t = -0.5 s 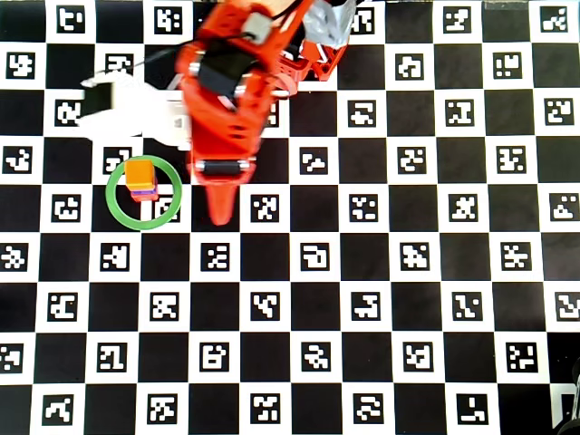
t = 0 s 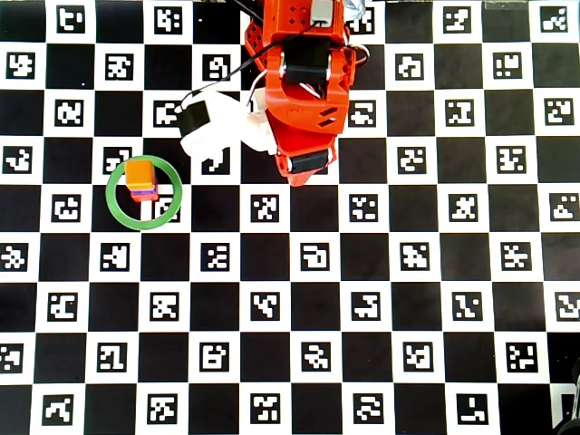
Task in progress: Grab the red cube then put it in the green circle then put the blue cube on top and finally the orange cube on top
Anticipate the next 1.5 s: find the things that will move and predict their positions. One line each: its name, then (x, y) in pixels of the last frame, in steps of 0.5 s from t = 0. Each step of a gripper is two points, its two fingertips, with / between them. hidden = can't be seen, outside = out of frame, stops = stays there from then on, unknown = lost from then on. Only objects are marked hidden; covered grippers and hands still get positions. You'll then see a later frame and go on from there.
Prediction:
red robot gripper: (294, 184)/(297, 186) (293, 177)/(301, 179) (294, 164)/(301, 166) (295, 156)/(302, 158)

